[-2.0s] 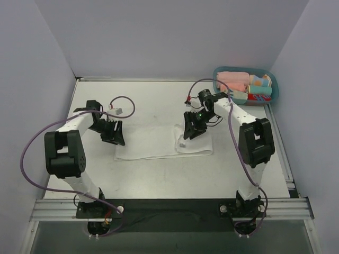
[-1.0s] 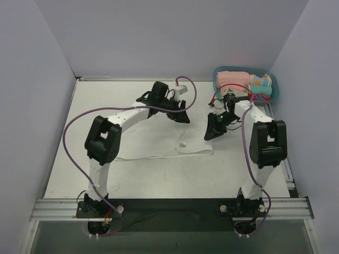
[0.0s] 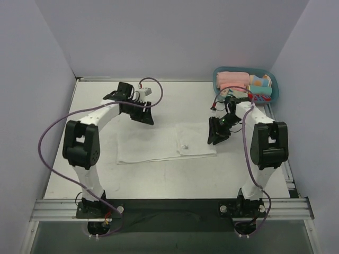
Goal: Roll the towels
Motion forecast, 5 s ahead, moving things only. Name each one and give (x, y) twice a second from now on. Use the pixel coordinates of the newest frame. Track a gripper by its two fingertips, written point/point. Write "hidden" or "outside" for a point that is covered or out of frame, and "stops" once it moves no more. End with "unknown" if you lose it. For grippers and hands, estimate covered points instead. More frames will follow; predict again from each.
white towel: (166, 142) (166, 142) (166, 142) (176, 141) (171, 142) (167, 143) (167, 144) (167, 144) (167, 144) (165, 134) (165, 129)
robot's left gripper: (147, 122)/(154, 124) (130, 140)/(137, 143) (128, 142)/(135, 144) (128, 145)/(134, 147) (132, 143)/(137, 144) (132, 143)/(137, 144) (131, 144)/(137, 146) (132, 143)/(137, 145) (134, 149)/(138, 150) (135, 129)/(140, 131) (132, 124)/(138, 126)
robot's right gripper: (208, 143)/(213, 144) (213, 140)/(218, 141) (209, 140)/(210, 141) (219, 133)/(221, 134) (200, 136)/(202, 136) (188, 140)/(189, 141) (182, 143)/(188, 145) (193, 132)/(195, 132) (187, 155)/(191, 156) (197, 124)/(203, 125) (195, 123)/(202, 125)

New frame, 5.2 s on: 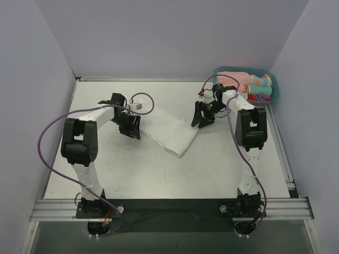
robot's left gripper: (134, 137)/(140, 138) (144, 126)/(149, 127) (138, 120)/(145, 123) (158, 139)/(162, 152) (162, 151)/(163, 163) (159, 157)/(159, 159) (157, 159)/(157, 160) (156, 160)/(156, 161) (155, 160)/(155, 161) (149, 153)/(151, 154) (139, 136)/(142, 141)
robot's right gripper: (192, 126)/(198, 128) (187, 152)/(191, 154) (185, 135)/(189, 136) (177, 141)/(179, 141) (177, 141)/(179, 141) (192, 129)/(201, 128) (192, 151)/(197, 142) (176, 167)/(175, 152) (173, 163)/(173, 157) (172, 158)/(172, 155) (171, 159)/(172, 158)

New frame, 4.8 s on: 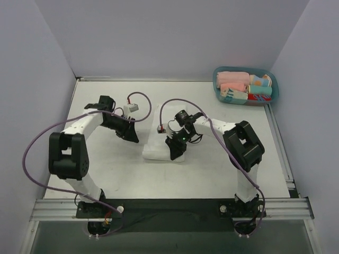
white towel: (168, 134) (169, 134) (170, 133) (168, 133) (163, 135) (161, 134) (158, 133) (153, 136) (153, 137) (154, 138) (156, 138)
robot's left gripper: (136, 139)/(139, 141) (150, 151)/(150, 162) (158, 145)/(158, 156) (159, 155)/(159, 157) (159, 156)/(159, 158) (158, 155)/(159, 156) (156, 155)/(156, 156) (143, 148)/(145, 148) (117, 130)/(122, 135) (144, 149)/(144, 161) (149, 153)/(149, 157)
robot's right gripper: (172, 159)/(172, 157) (171, 157)/(172, 157) (172, 157)/(172, 157) (172, 153)/(174, 153) (195, 130)/(199, 127) (182, 158)/(184, 146) (169, 158)/(168, 151) (160, 154)/(160, 151) (158, 155)/(158, 153) (158, 158)/(159, 157) (160, 157)/(162, 156)

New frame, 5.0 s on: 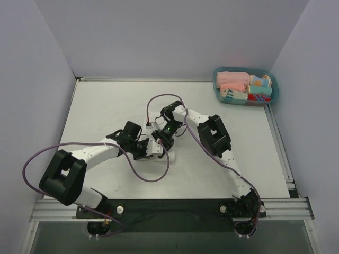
robot's left gripper: (149, 153)/(149, 157) (149, 151)/(149, 154) (149, 150)/(150, 150) (149, 150)/(150, 150) (132, 139)/(136, 139) (135, 138)/(138, 149) (149, 153)/(148, 159) (151, 156)/(151, 159) stops
robot's right gripper: (160, 157)/(162, 157) (179, 134)/(183, 130) (172, 158)/(176, 143) (162, 154)/(163, 145) (162, 152)/(162, 149) (162, 156)/(162, 155) (163, 158)/(164, 157) (169, 147)/(172, 144) (192, 135)/(195, 129) (171, 155)/(172, 143) (164, 155)/(163, 152)

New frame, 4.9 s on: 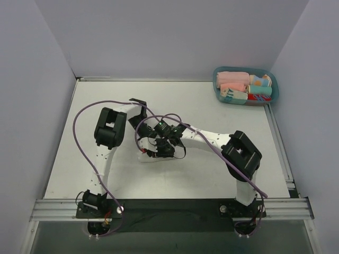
white towel: (157, 144) (156, 147) (156, 149) (157, 150) (157, 151) (157, 152) stops
robot's left gripper: (150, 157)/(151, 156) (133, 140)/(137, 141) (107, 104)/(119, 114) (140, 146)/(142, 163) (148, 149)/(148, 165) (151, 156)/(150, 160) (150, 159)/(150, 163) (152, 156)/(152, 158) (152, 156)/(153, 156) (152, 157)/(152, 157) (142, 151)/(146, 152)
robot's right gripper: (164, 156)/(163, 151) (163, 154)/(162, 152) (162, 159)/(162, 157) (161, 157)/(161, 156) (161, 157)/(161, 156) (162, 157)/(162, 155) (172, 129)/(175, 121) (193, 132)/(199, 119) (181, 161)/(182, 142) (165, 161)/(163, 151) (162, 154)/(161, 151)

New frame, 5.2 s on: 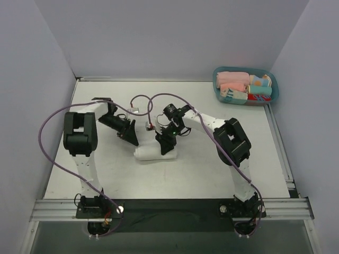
white towel: (155, 152) (155, 157) (155, 159) (155, 159) (155, 157) (156, 154) (156, 155) (157, 156) (155, 153) (182, 126) (234, 77)
robot's left gripper: (135, 143)/(139, 145) (126, 134)/(133, 146) (149, 149)/(149, 166) (152, 155)/(151, 161) (152, 154)/(152, 159) (153, 155)/(154, 156) (154, 157)/(155, 157) (155, 158)/(155, 158) (148, 148)/(150, 150) (133, 117)/(140, 123) (143, 124)/(149, 131)
robot's right gripper: (162, 154)/(161, 151) (160, 160)/(161, 158) (160, 159)/(161, 159) (161, 157)/(163, 157) (186, 131)/(190, 126) (179, 160)/(181, 144) (166, 164)/(166, 145) (165, 163)/(162, 150) (163, 158)/(162, 152) (177, 135)/(180, 133) (230, 85)/(234, 85)

